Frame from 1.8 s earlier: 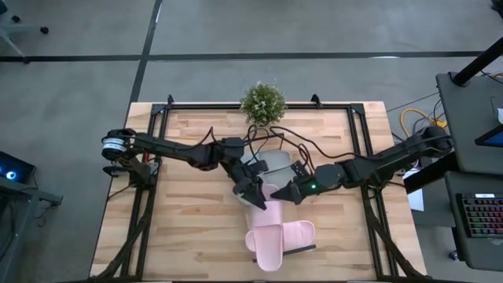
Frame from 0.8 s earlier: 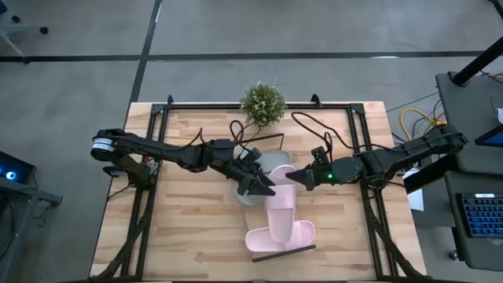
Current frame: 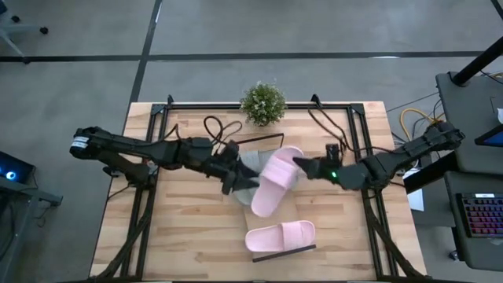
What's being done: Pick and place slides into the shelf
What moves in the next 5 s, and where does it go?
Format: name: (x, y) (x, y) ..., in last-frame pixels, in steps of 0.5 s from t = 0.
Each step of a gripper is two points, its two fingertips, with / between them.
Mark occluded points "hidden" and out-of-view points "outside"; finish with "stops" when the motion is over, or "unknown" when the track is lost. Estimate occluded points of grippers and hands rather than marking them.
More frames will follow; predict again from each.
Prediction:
pink slide sandal: (277, 182) (278, 196) (273, 201) (273, 205) (276, 208) (277, 208) (277, 200) (275, 199) (274, 205) (273, 210) (273, 210)
robot's left gripper: (258, 176)/(258, 185) (256, 162)/(258, 171) (252, 158)/(254, 167) (253, 158)/(254, 167) (253, 153)/(252, 163) (253, 154)/(250, 163) (252, 158)/(249, 168) (252, 157)/(249, 166) (252, 157)/(249, 167) (252, 159)/(248, 169) (251, 167)/(247, 176)
robot's right gripper: (293, 158)/(294, 158) (300, 174)/(300, 174) (296, 182)/(296, 183) (296, 188)/(297, 188) (298, 191)/(298, 191) (300, 192)/(300, 192) (299, 185)/(299, 185) (298, 184)/(298, 184) (291, 196)/(291, 196) stops

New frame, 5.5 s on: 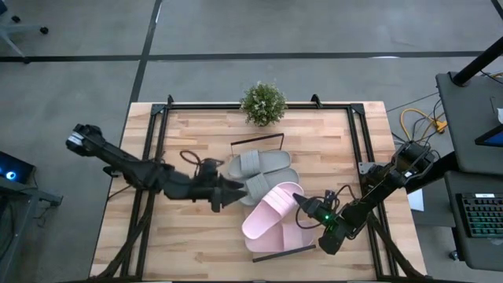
pink slide sandal: (273, 210) (273, 210) (273, 209) (272, 208) (271, 208) (270, 207) (270, 206) (270, 206) (268, 205) (265, 205) (262, 205)
robot's left gripper: (244, 184)/(247, 192) (233, 195)/(233, 195) (242, 215)/(242, 213) (240, 224)/(240, 221) (240, 225)/(241, 222) (240, 226)/(241, 223) (244, 226)/(245, 222) (248, 227)/(249, 225) (249, 225)/(249, 225) (248, 226)/(248, 225) (241, 225)/(241, 225)

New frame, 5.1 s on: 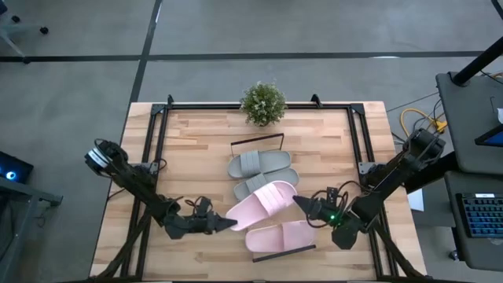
pink slide sandal: (262, 205) (265, 208) (268, 210) (273, 211) (275, 210) (274, 212) (276, 213) (277, 214) stops
robot's left gripper: (238, 223)/(238, 222) (231, 222)/(231, 221) (237, 228)/(238, 228) (248, 225)/(248, 224) (249, 224)/(249, 224) (249, 223)/(249, 223) (253, 227)/(253, 226) (254, 229)/(255, 228) (255, 226)/(256, 225) stops
robot's right gripper: (293, 197)/(295, 197) (301, 188)/(304, 188) (303, 185)/(306, 185) (303, 185)/(306, 185) (303, 186)/(305, 185) (303, 186)/(305, 186) (303, 186)/(305, 186) (303, 186)/(305, 186) (302, 188)/(304, 187) stops

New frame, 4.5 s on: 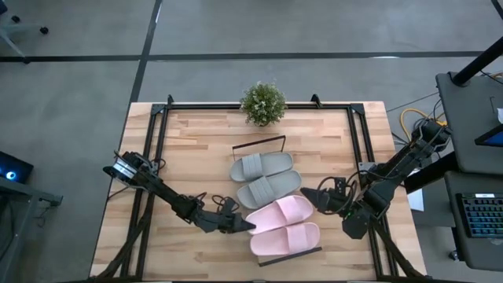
robot's left gripper: (254, 226)/(256, 225) (255, 224)/(257, 224) (256, 222)/(257, 222) (256, 226)/(257, 225) (256, 228)/(258, 228) (256, 228)/(260, 228) (255, 225)/(259, 225) (249, 230)/(254, 230) (236, 222)/(242, 225) (229, 196)/(232, 200) (229, 180)/(229, 188)
robot's right gripper: (301, 189)/(303, 189) (300, 191)/(302, 190) (300, 192)/(301, 191) (300, 192)/(302, 191) (300, 191)/(302, 191) (300, 191)/(302, 190) (302, 188)/(304, 187) (304, 187)/(305, 185) (303, 188)/(304, 186) (306, 185)/(306, 182) (336, 180)/(330, 174)

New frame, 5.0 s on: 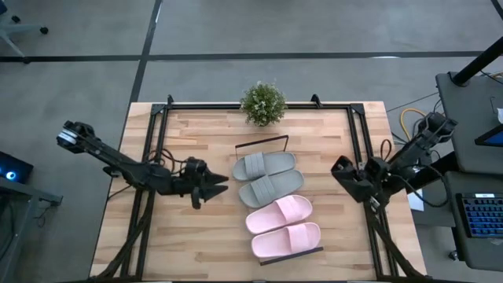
robot's left gripper: (229, 179)/(229, 186) (224, 170)/(221, 179) (221, 174)/(220, 177) (225, 173)/(225, 173) (226, 168)/(226, 168) (223, 172)/(223, 172) (213, 170)/(213, 170) (209, 176)/(209, 176) (201, 174)/(201, 174) (197, 167)/(197, 167) (197, 166)/(197, 166)
robot's right gripper: (337, 181)/(331, 174) (352, 175)/(347, 170) (362, 175)/(362, 175) (365, 180)/(365, 180) (354, 182)/(354, 182) (348, 182)/(348, 182) (345, 184)/(345, 184) (340, 186)/(340, 186) (336, 188)/(336, 188) stops

